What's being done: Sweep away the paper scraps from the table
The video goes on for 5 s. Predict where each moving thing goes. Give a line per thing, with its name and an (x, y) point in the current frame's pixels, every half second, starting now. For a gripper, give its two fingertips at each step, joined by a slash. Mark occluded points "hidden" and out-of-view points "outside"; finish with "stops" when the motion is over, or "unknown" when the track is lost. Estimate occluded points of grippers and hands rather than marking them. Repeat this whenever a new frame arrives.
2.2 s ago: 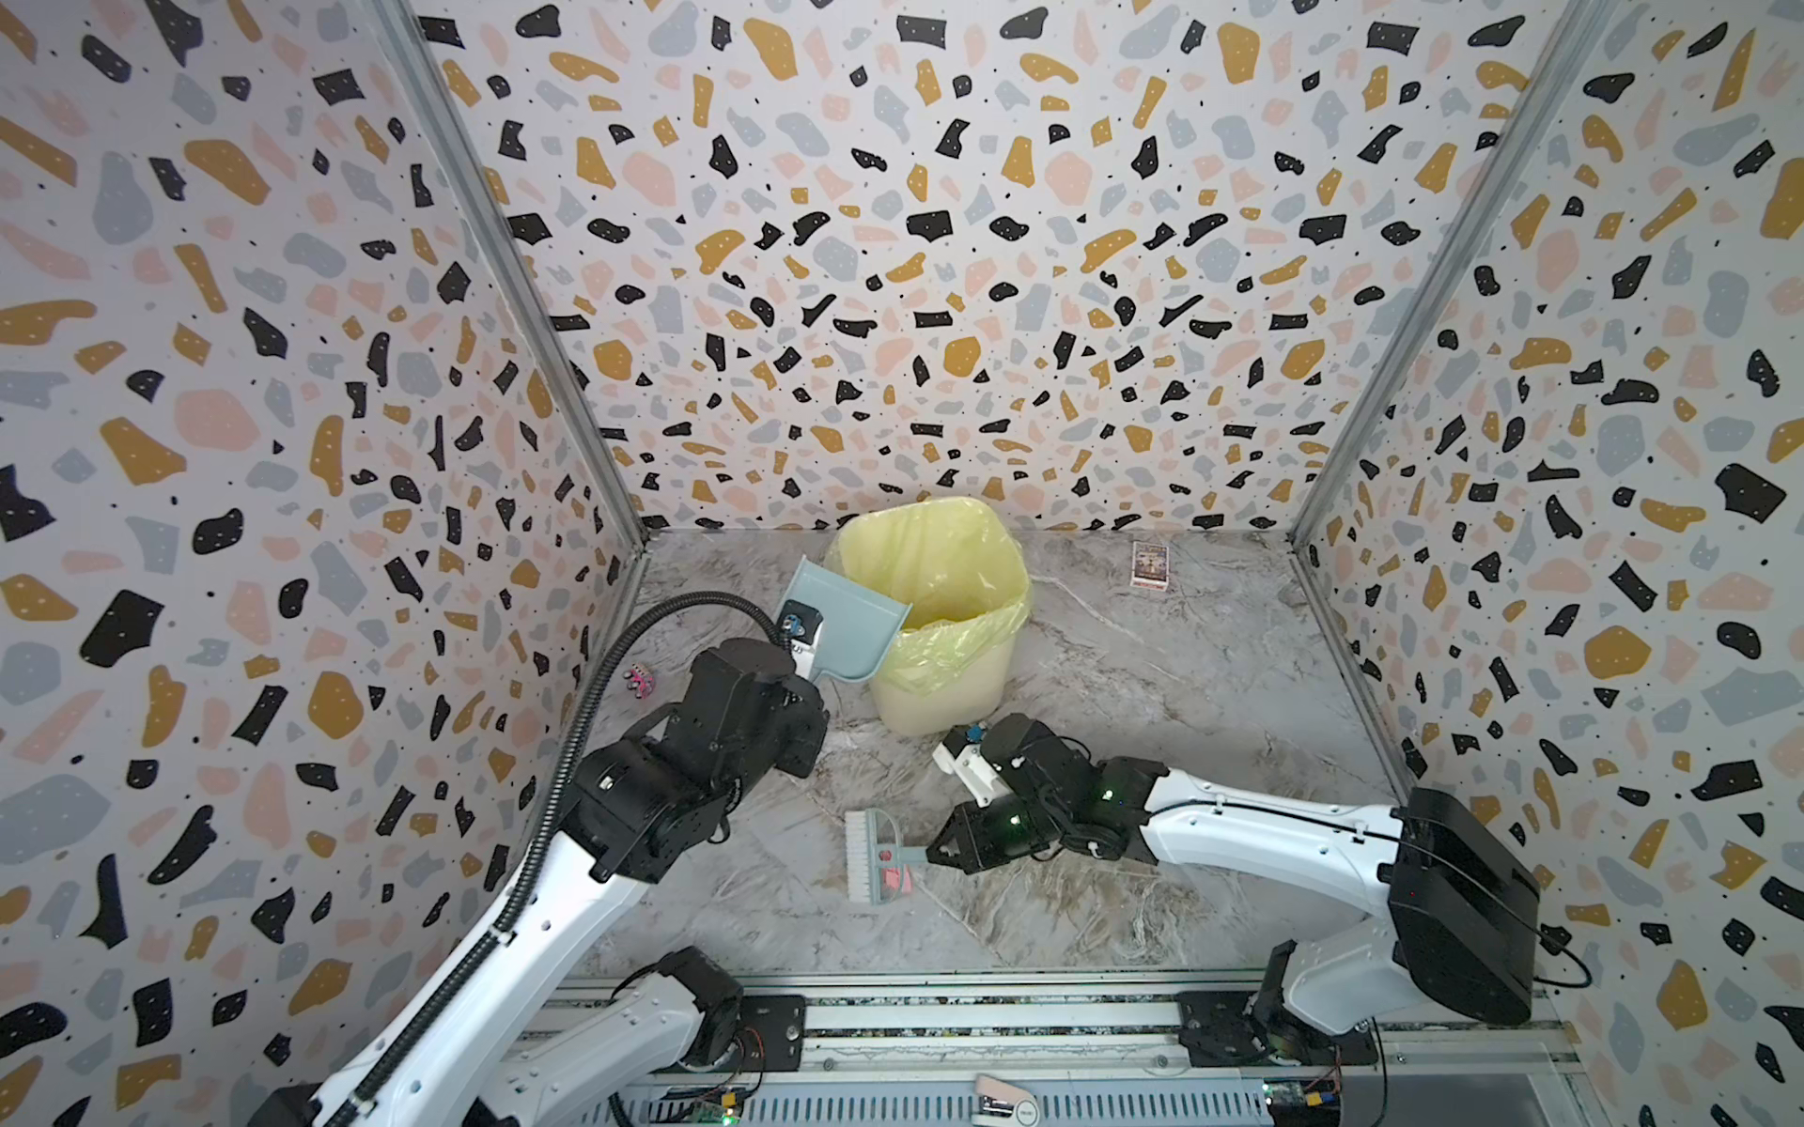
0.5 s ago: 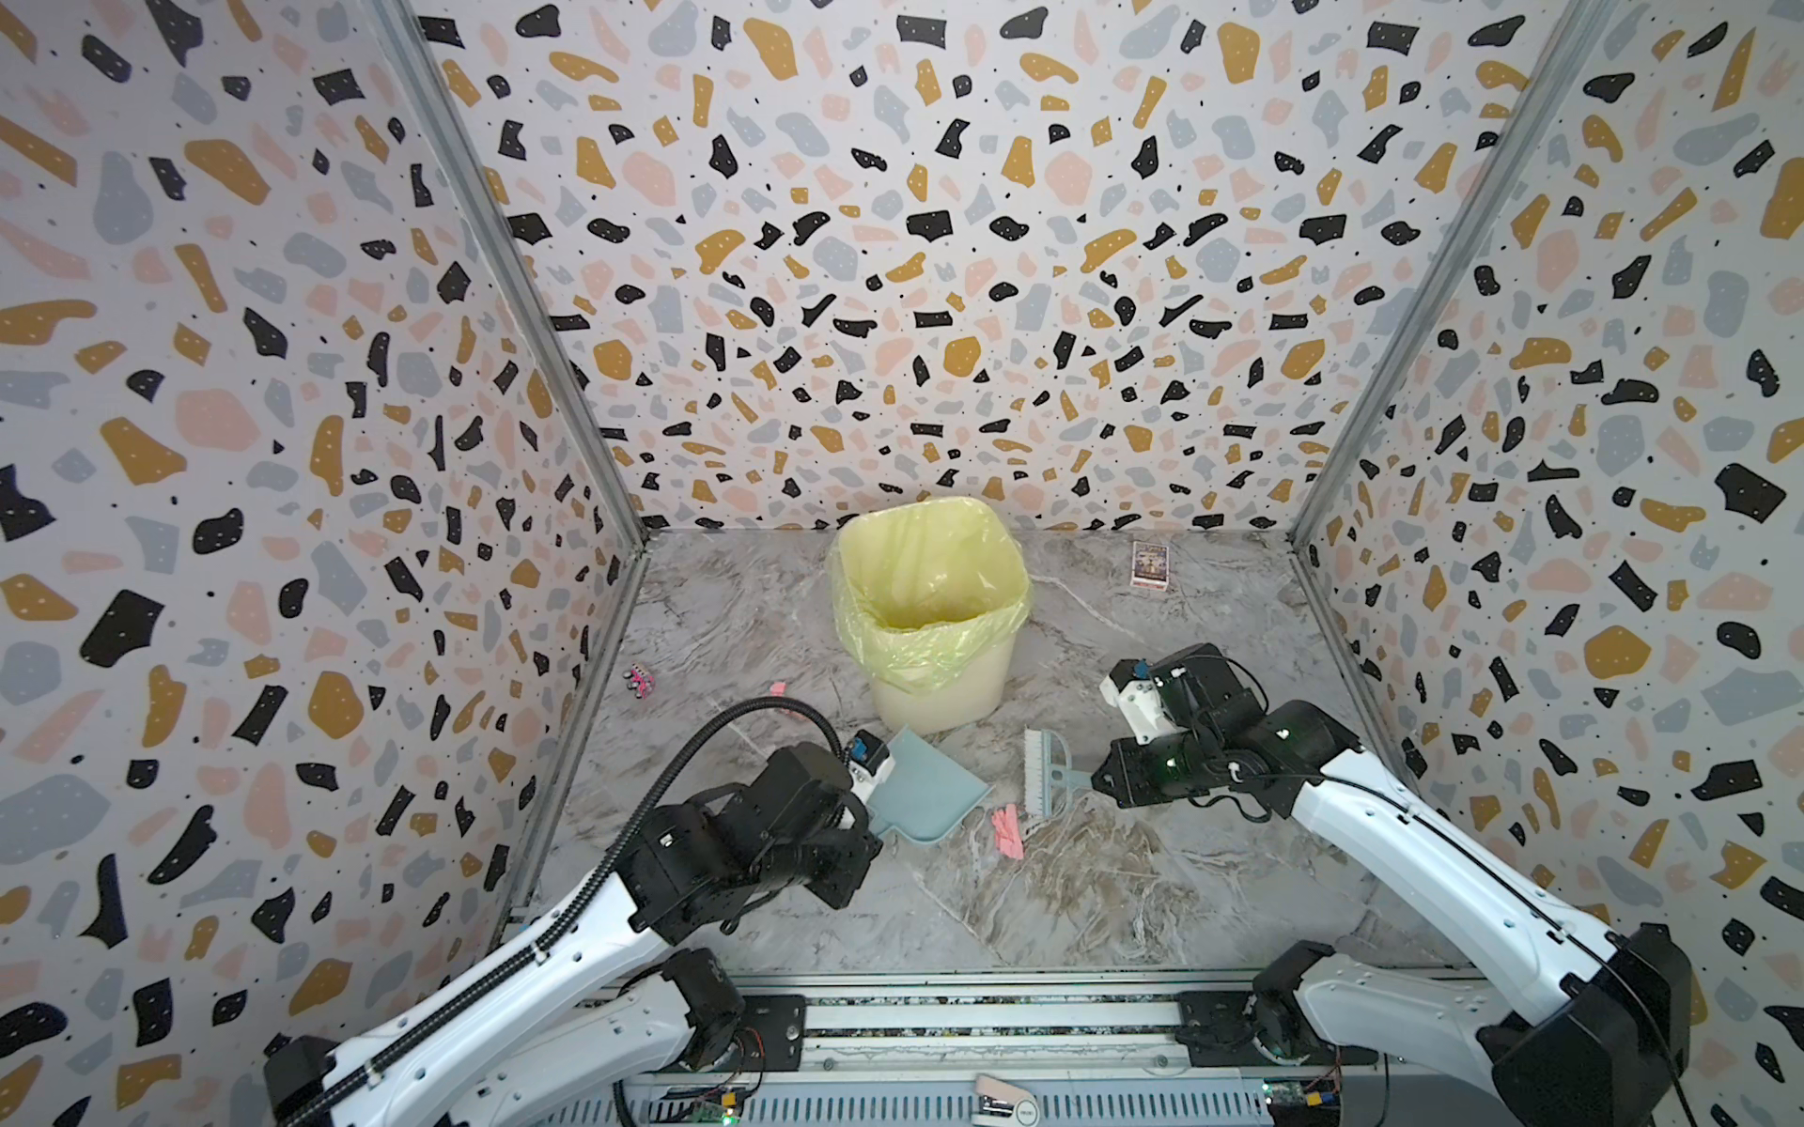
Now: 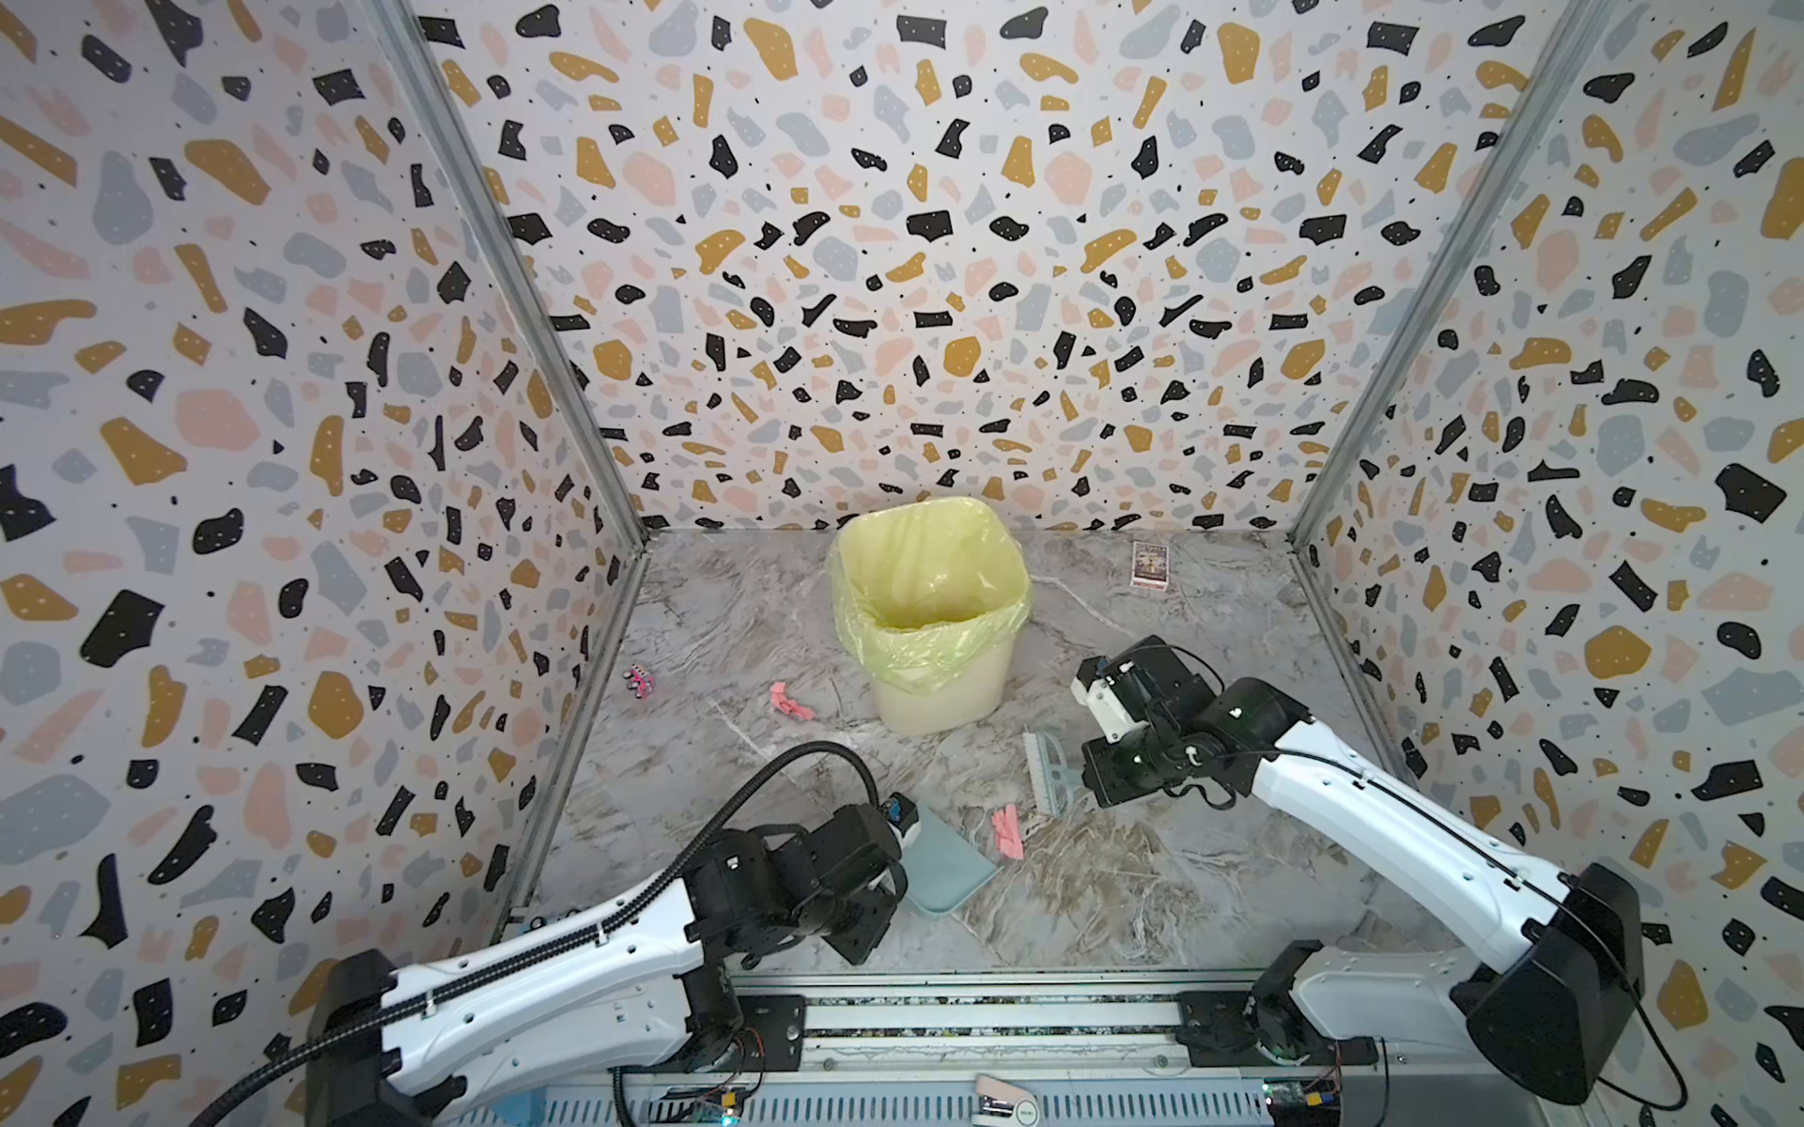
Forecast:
light blue dustpan: (939, 865) (958, 882) (964, 884) (967, 886) (967, 888) (967, 888) (967, 888) (967, 888) (967, 888) (968, 864) (978, 819)
light blue hand brush: (1057, 772) (1051, 780) (1048, 784) (1043, 787) (1037, 790) (1006, 810) (974, 829) (977, 824) (987, 812) (1034, 781) (1063, 762)
pink paper scrap: (1006, 831) (1006, 831) (1006, 831) (1006, 831) (1006, 831) (984, 848) (958, 866) (956, 863) hidden (947, 834) (958, 803)
left gripper: (894, 868)/(899, 882) (916, 885)/(922, 899) (927, 887)/(933, 901) (934, 889)/(940, 903) (936, 890)/(942, 904) (936, 890)/(942, 904) (936, 890)/(942, 904) (936, 890)/(942, 904) (936, 890)/(942, 904) (929, 875)/(935, 889) (927, 841)/(934, 855)
right gripper: (1085, 769)/(1088, 783) (1074, 775)/(1077, 789) (1068, 777)/(1071, 791) (1061, 779)/(1064, 793) (1053, 782)/(1057, 796) (1025, 800)/(1031, 814) (999, 818)/(1004, 832) (1000, 815)/(1006, 829) (1011, 805)/(1017, 819) (1064, 784)/(1067, 798) (1098, 774)/(1098, 786)

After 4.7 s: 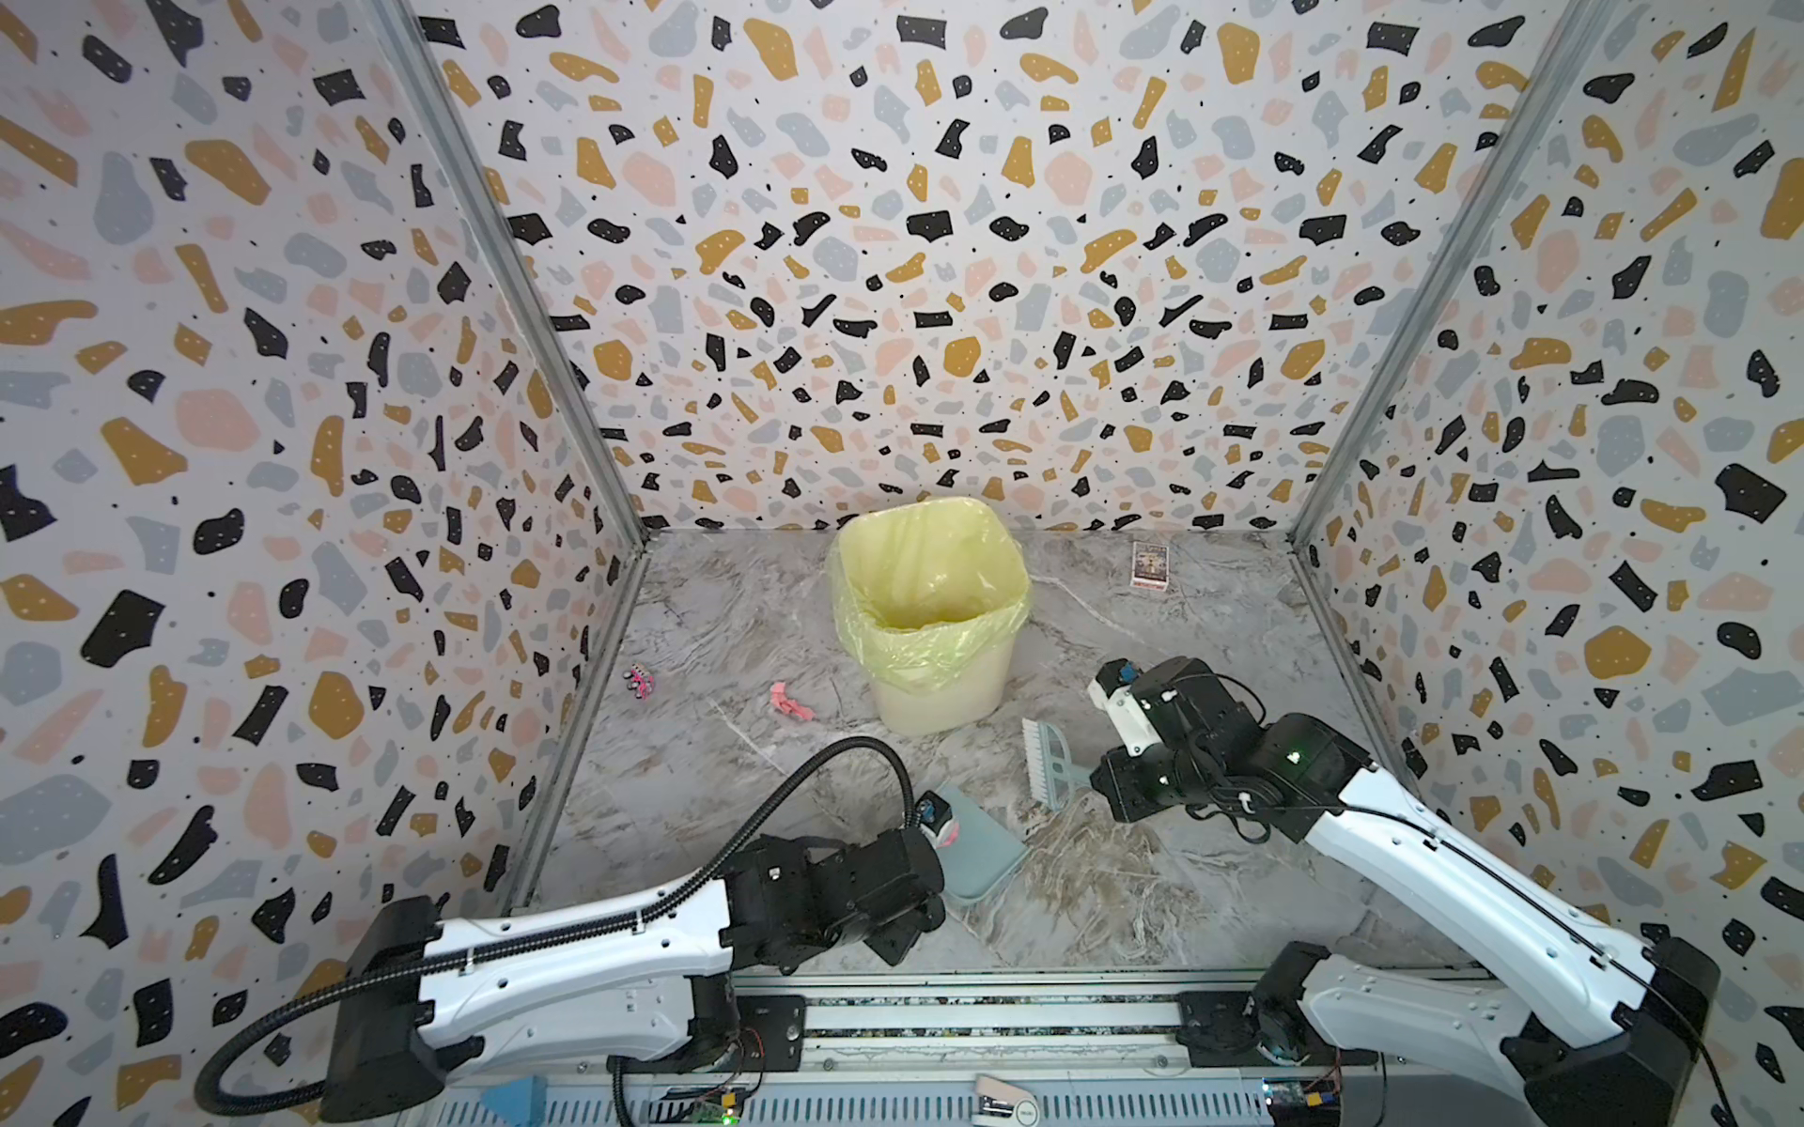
light blue dustpan: (970, 848) (984, 800) (986, 720) (958, 643) (916, 584) (908, 562) (908, 549) (908, 541) (896, 541) (885, 534) (857, 524)
light blue hand brush: (1060, 766) (1066, 758) (1070, 757) (1079, 749) (1091, 733) (1094, 727) (1094, 724) (1091, 724) (1091, 724) (1085, 731) (1041, 755)
pink paper scrap: (947, 834) (965, 782) (966, 705) hidden hidden hidden hidden hidden hidden hidden hidden
left gripper: (925, 865)/(930, 879) (929, 825)/(936, 839) (925, 751)/(935, 764) (909, 671)/(920, 681) (887, 600)/(898, 609) (894, 585)/(905, 592) (908, 583)/(919, 589) (905, 583)/(919, 586) (891, 586)/(905, 589) (876, 580)/(890, 583) (858, 574)/(872, 574)
right gripper: (1094, 775)/(1094, 789) (1102, 773)/(1102, 785) (1108, 769)/(1108, 780) (1118, 756)/(1118, 767) (1131, 739)/(1131, 750) (1134, 732)/(1134, 743) (1136, 727)/(1136, 738) (1133, 727)/(1133, 738) (1133, 727)/(1133, 738) (1130, 734)/(1130, 745) (1083, 760)/(1084, 770)

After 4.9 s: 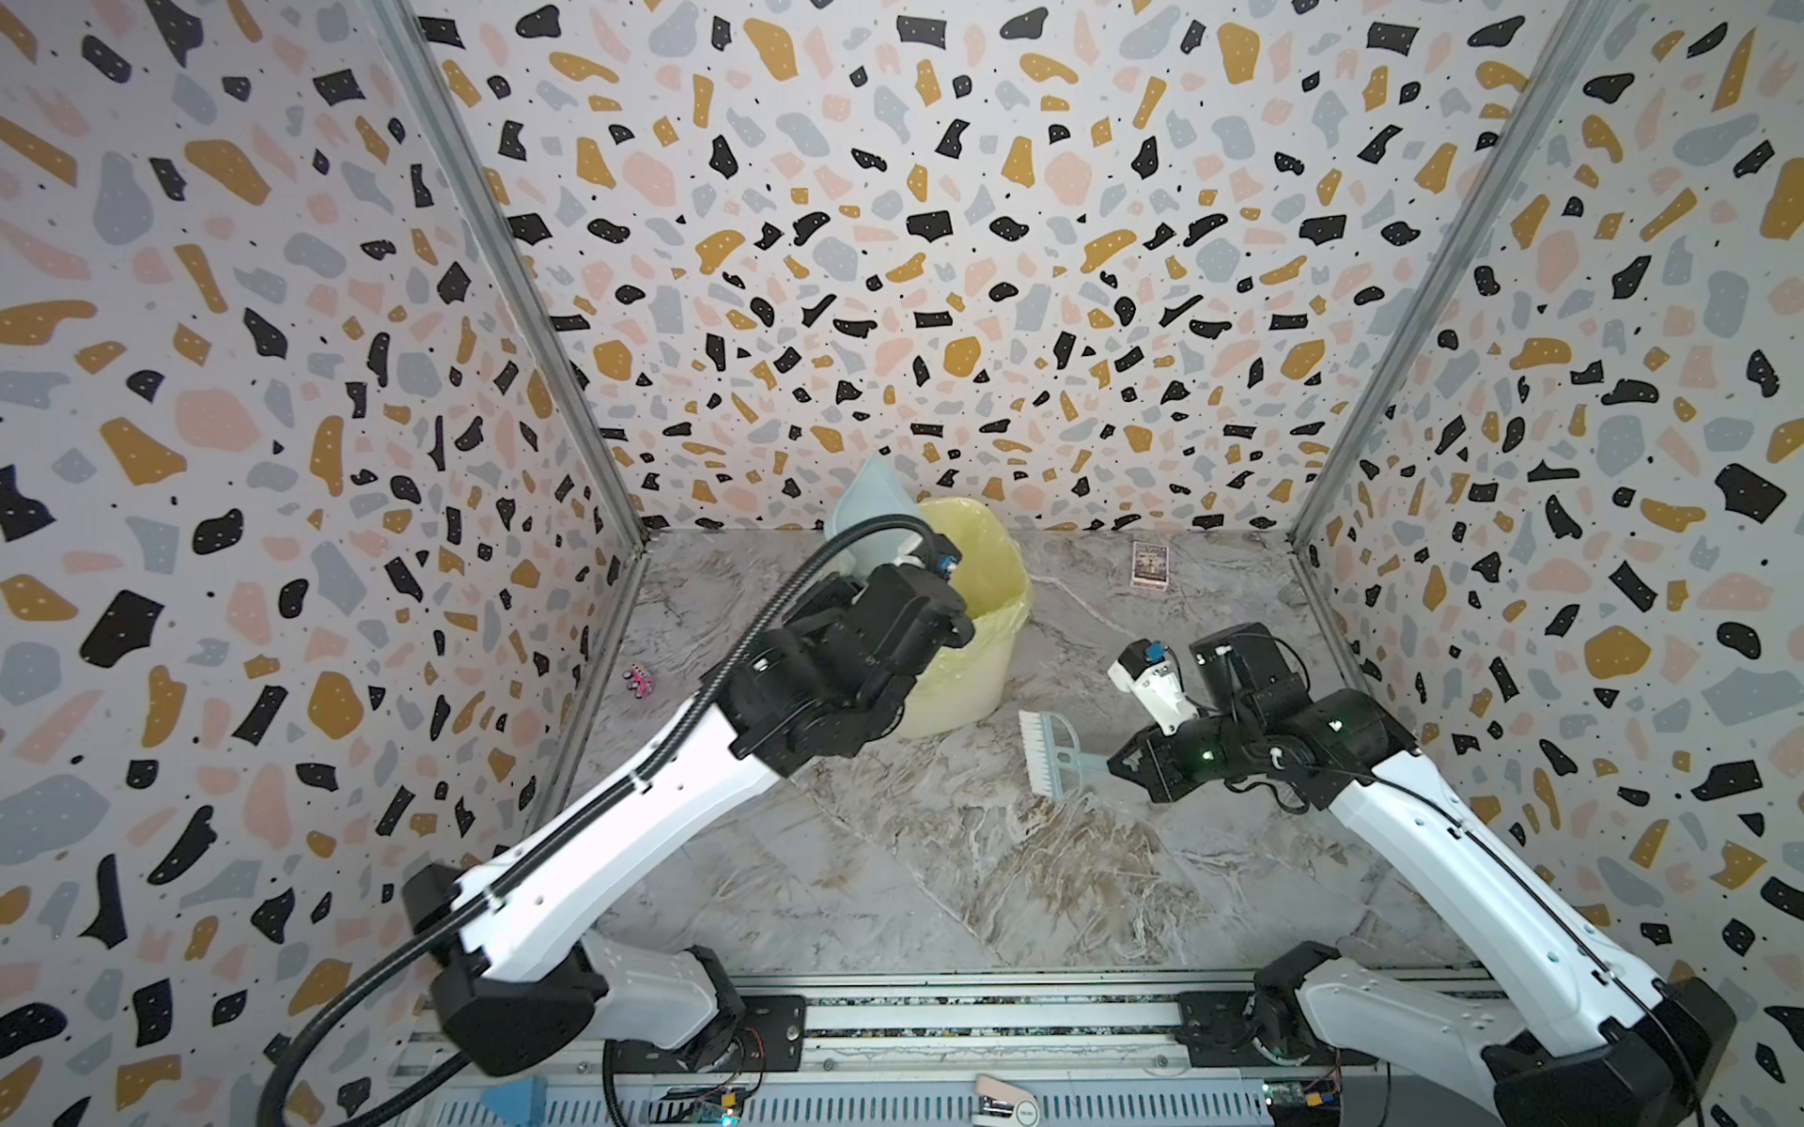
light blue dustpan: (871, 518) (799, 544) (728, 570) (700, 585) (703, 590) (710, 597) (722, 606) (723, 606) (724, 606) (751, 620) (799, 660)
light blue hand brush: (1063, 758) (956, 741) (849, 725) (789, 711) (773, 713) (787, 801) (817, 877) (803, 879) (789, 882) (872, 853) (960, 827)
pink paper scrap: hidden hidden (798, 696) (795, 696) (785, 698) (775, 769) (809, 843) (825, 846) (840, 848) (888, 831) (977, 819)
left gripper: (874, 569)/(888, 569) (793, 594)/(808, 595) (712, 618)/(728, 621) (681, 633)/(698, 635) (683, 638)/(700, 641) (688, 645)/(705, 647) (696, 654)/(713, 656) (698, 654)/(715, 656) (699, 654)/(716, 656) (718, 665)/(734, 671) (758, 698)/(771, 708)
right gripper: (1108, 761)/(1108, 772) (983, 755)/(989, 760) (859, 749)/(870, 749) (791, 742)/(805, 740) (773, 747)/(788, 743) (789, 827)/(803, 821) (825, 891)/(838, 886) (832, 878)/(840, 881) (840, 865)/(843, 876) (914, 840)/(916, 851) (1000, 818)/(1001, 829)

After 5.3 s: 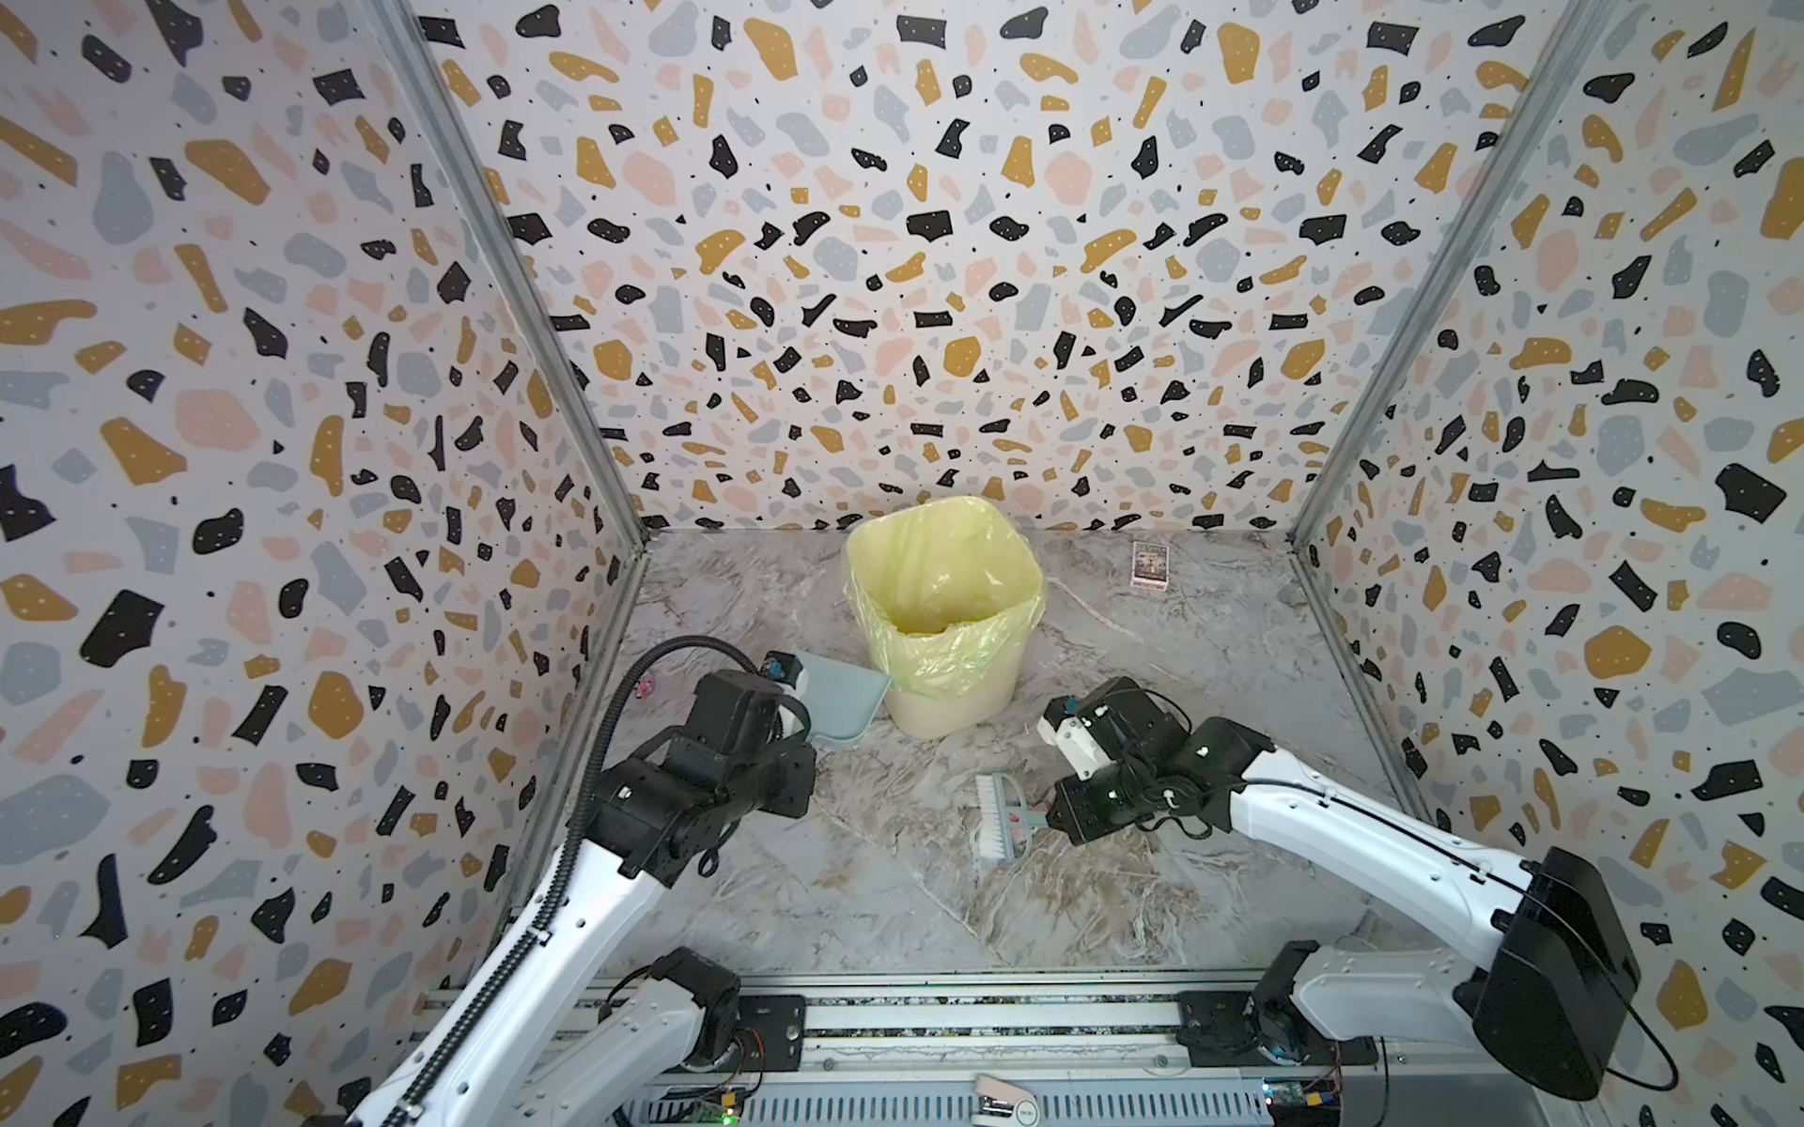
light blue dustpan: (831, 696) (835, 746) (900, 811) (975, 869) (985, 877) stops
light blue hand brush: (1009, 817) (1038, 782) (1101, 777) (1105, 776) (1091, 782) (1086, 786) (1059, 807) (1025, 832) (1011, 837) (1011, 827) (1026, 807)
pink paper scrap: (1026, 823) (1037, 828) (1037, 828) (1037, 828) (1037, 828) (1037, 828) (1021, 846) (1000, 868) (991, 875) (986, 875) (975, 878)
left gripper: (786, 727)/(798, 738) (788, 778)/(799, 789) (848, 832)/(859, 844) (931, 872)/(936, 886) (947, 878)/(952, 892) stops
right gripper: (1046, 811)/(1049, 823) (1068, 779)/(1072, 791) (1115, 771)/(1120, 786) (1116, 770)/(1122, 784) (1102, 776)/(1108, 791) (1097, 778)/(1103, 792) (1073, 797)/(1079, 810) (1043, 821)/(1049, 833) (1033, 826)/(1039, 837) (1037, 816)/(1043, 828) (1057, 800)/(1062, 812)

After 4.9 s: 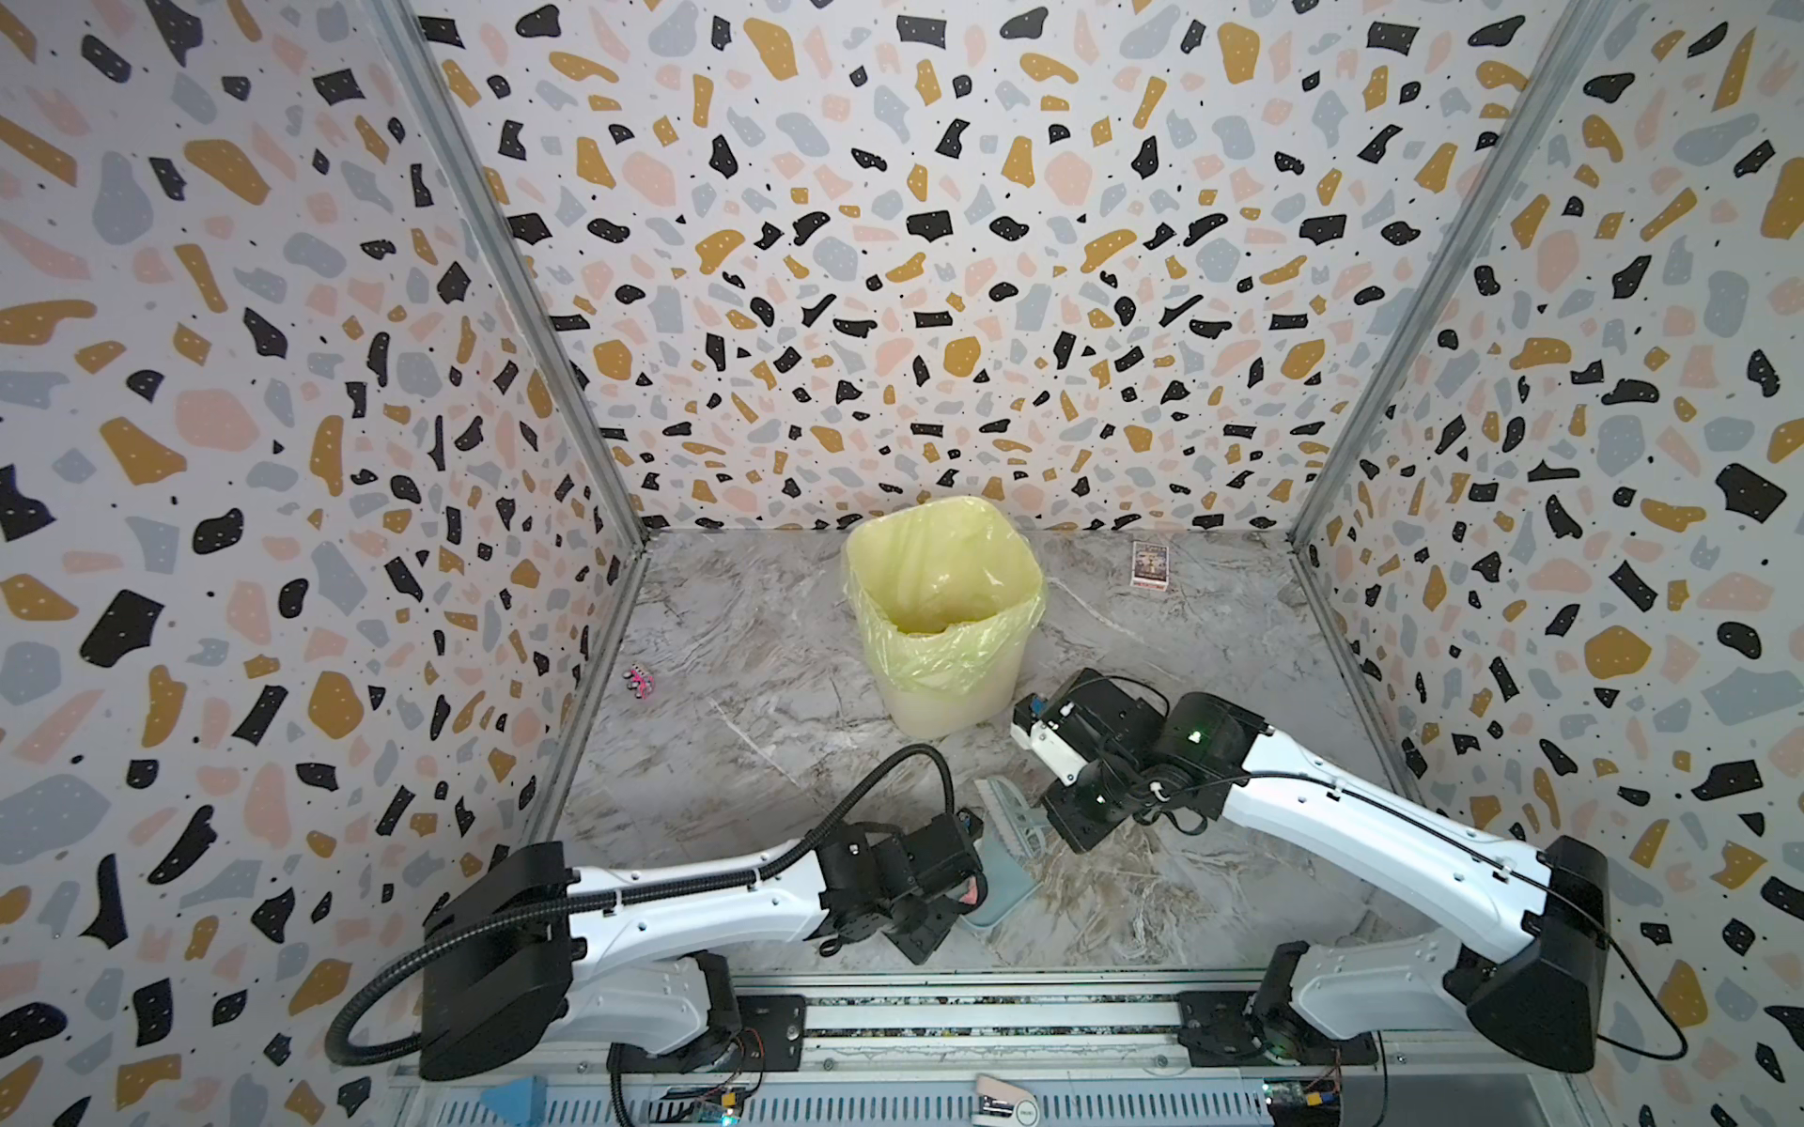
light blue dustpan: (987, 882) (990, 874) (1030, 826) (1018, 731) (946, 617) (897, 577) (878, 565) (897, 546) (874, 545) (822, 557) (770, 569)
light blue hand brush: (1015, 814) (1068, 779) (1093, 763) (1096, 758) (1097, 758) (1102, 758) (1100, 757) (1104, 752) (1119, 734) (1141, 708) (1164, 682)
pink paper scrap: (975, 879) (976, 872) (1019, 829) (1010, 739) (947, 633) (902, 599) hidden hidden hidden hidden hidden
left gripper: (953, 885)/(958, 899) (955, 878)/(961, 892) (981, 844)/(988, 858) (962, 761)/(972, 774) (901, 649)/(913, 660) (870, 598)/(881, 607) (870, 583)/(882, 591) (895, 581)/(908, 587) (871, 591)/(886, 596) (815, 610)/(830, 614) (758, 628)/(775, 631)
right gripper: (1046, 806)/(1051, 817) (1102, 780)/(1104, 791) (1127, 770)/(1127, 781) (1130, 764)/(1130, 776) (1132, 761)/(1132, 772) (1138, 761)/(1138, 772) (1137, 759)/(1137, 771) (1140, 752)/(1140, 764) (1154, 737)/(1153, 748) (1175, 717)/(1173, 728) (1195, 696)/(1192, 707)

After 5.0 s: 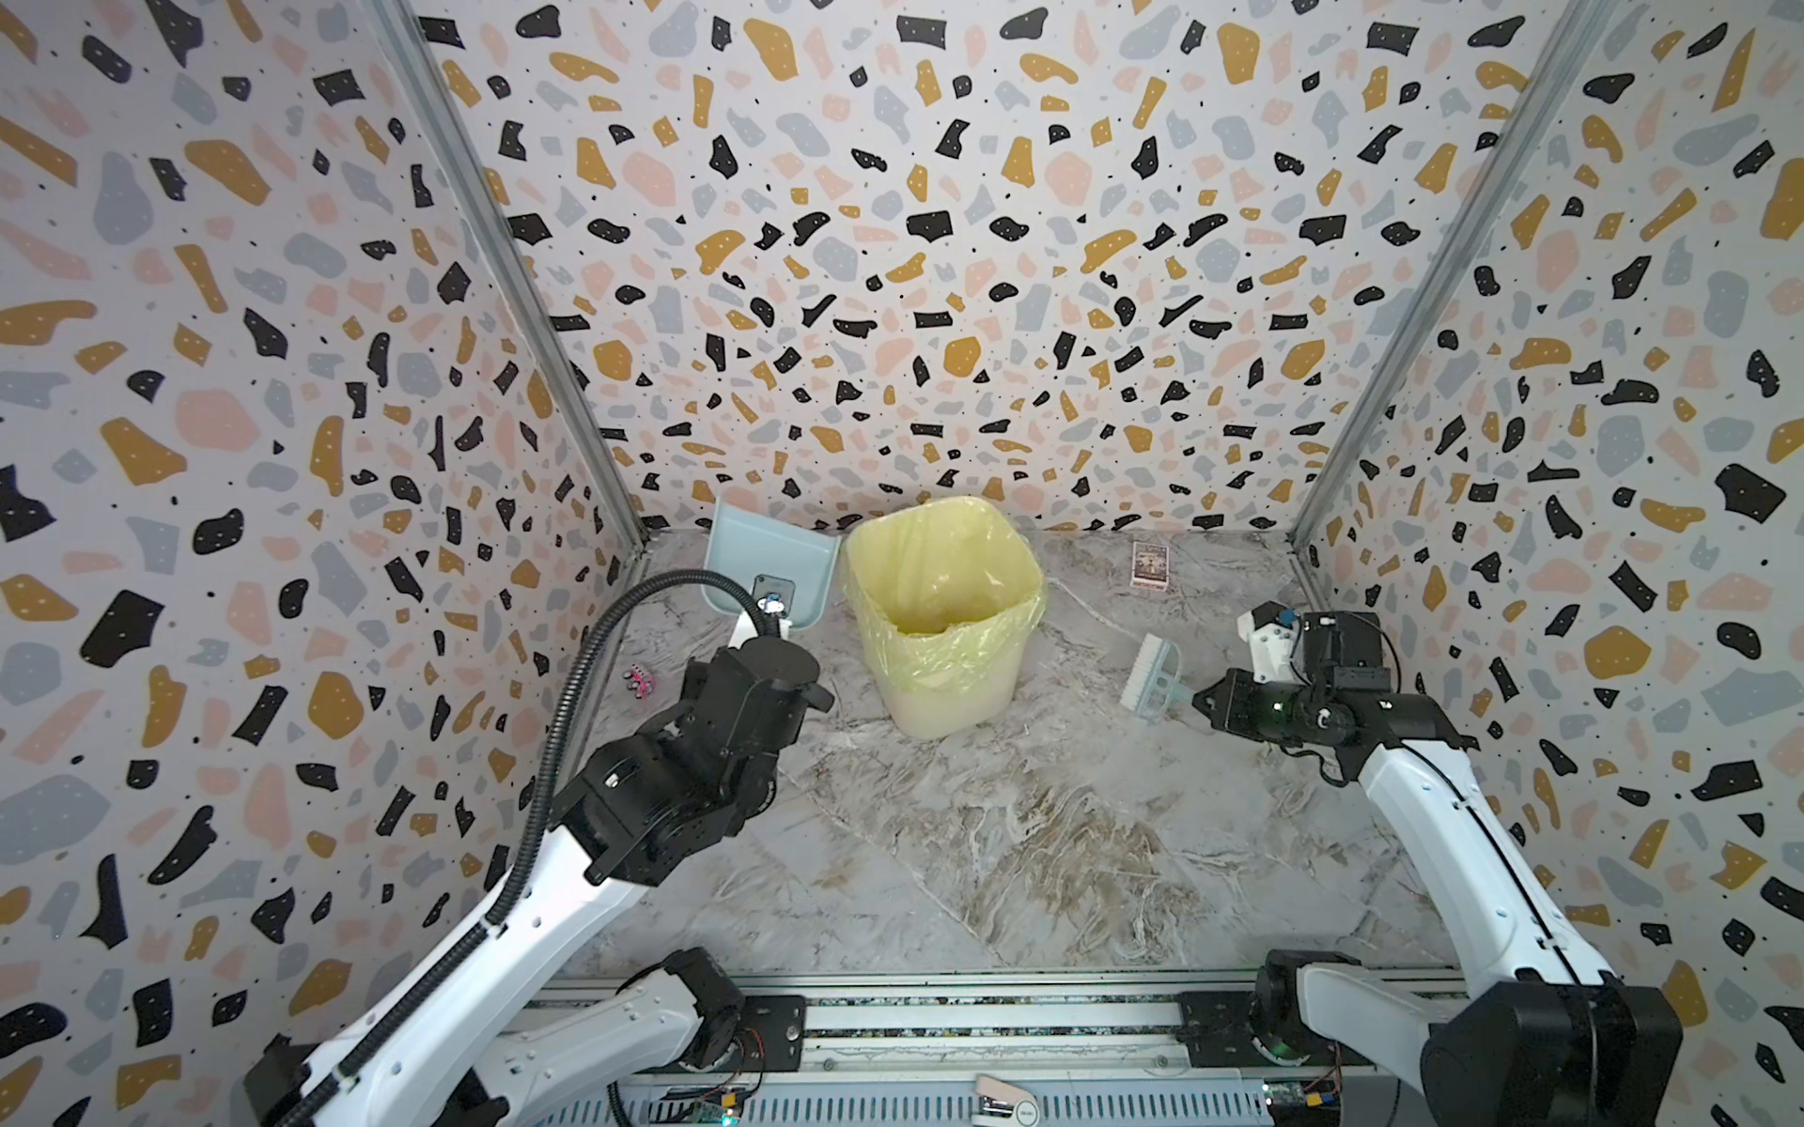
light blue dustpan: (770, 569) (760, 644) (768, 661) (775, 679) (789, 744) (789, 764) stops
light blue hand brush: (1164, 682) (1171, 698) (1167, 728) (1164, 744) stops
left gripper: (758, 628)/(775, 631) (754, 700)/(771, 700) (760, 714)/(777, 714) (767, 730)/(784, 730) (786, 783)/(803, 783) (781, 803)/(803, 806) (735, 768)/(785, 762) (689, 734)/(767, 719) (679, 728)/(760, 709) stops
right gripper: (1195, 696)/(1192, 707) (1206, 714)/(1200, 725) (1204, 739)/(1199, 750) (1206, 749)/(1206, 766) (1201, 727)/(1192, 747) (1198, 718)/(1192, 741) (1184, 710)/(1214, 721) (1170, 701)/(1236, 700) (1170, 689)/(1253, 689) stops

